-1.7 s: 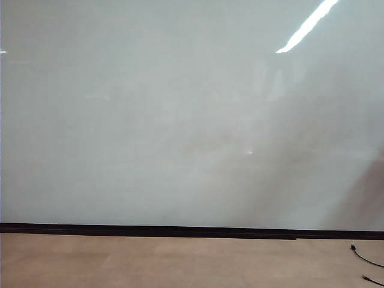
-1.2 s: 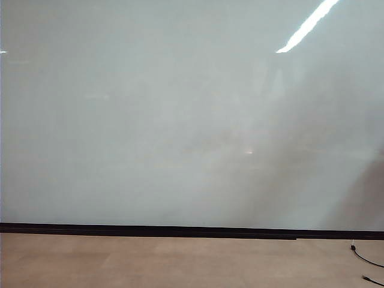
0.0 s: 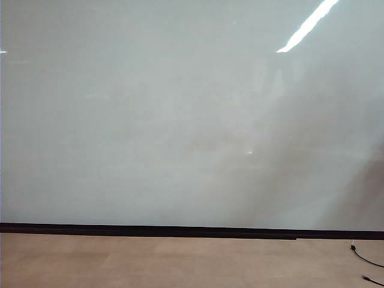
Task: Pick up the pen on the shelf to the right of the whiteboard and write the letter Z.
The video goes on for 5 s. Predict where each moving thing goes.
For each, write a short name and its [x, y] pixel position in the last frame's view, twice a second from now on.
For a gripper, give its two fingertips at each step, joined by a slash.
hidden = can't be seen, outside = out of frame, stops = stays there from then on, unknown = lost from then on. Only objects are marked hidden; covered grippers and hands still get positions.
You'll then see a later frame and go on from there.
white marker pen: hidden hidden hidden hidden hidden hidden hidden hidden [227, 71] [213, 73] [196, 75]
robot's right gripper: outside outside outside outside outside outside outside [352, 64]/[357, 65] [255, 62]/[259, 63] [217, 67]/[220, 68] [201, 65]/[204, 66]

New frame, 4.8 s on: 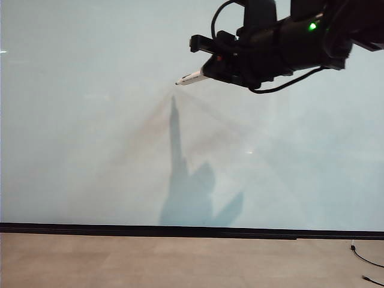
white marker pen: [199, 76] [193, 74] [198, 75] [205, 72] [208, 73] [225, 82] [234, 74] [213, 81] [197, 105] [201, 103] [214, 90]
robot's right gripper: [207, 68]/[210, 69] [202, 67]/[205, 67] [206, 67]/[209, 68] [214, 65]/[217, 65] [218, 65]/[221, 66] [234, 72]/[237, 73] [245, 62]/[249, 62] [220, 67]/[223, 67] [201, 95]/[205, 95] [209, 95]/[212, 95] [222, 80]/[225, 79]

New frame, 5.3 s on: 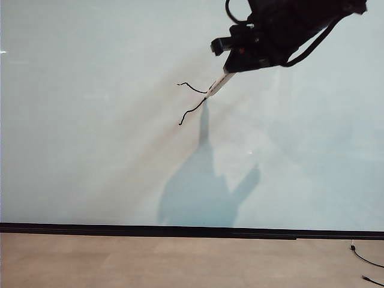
white marker pen: [224, 79] [227, 72] [209, 89] [200, 99] [199, 106] [201, 109] [221, 111] [239, 111] [254, 88] [288, 87] [314, 94]
robot's right gripper: [233, 64]/[236, 63] [237, 54]/[240, 53] [214, 78]/[218, 78] [204, 92]/[207, 92] [209, 98]/[212, 98] [213, 99]/[216, 99] [230, 101]/[233, 101] [249, 98]/[252, 98] [247, 64]/[250, 65] [305, 71]/[309, 71] [342, 76]/[346, 76]

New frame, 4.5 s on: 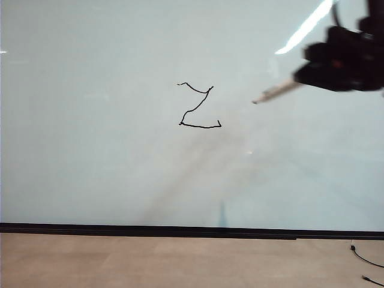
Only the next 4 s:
white marker pen: [286, 87] [312, 93] [340, 94] [367, 90] [381, 91] hidden hidden hidden hidden
robot's right gripper: [301, 70]/[305, 70] [341, 76]/[345, 76] [354, 66]/[358, 66] outside outside outside stops

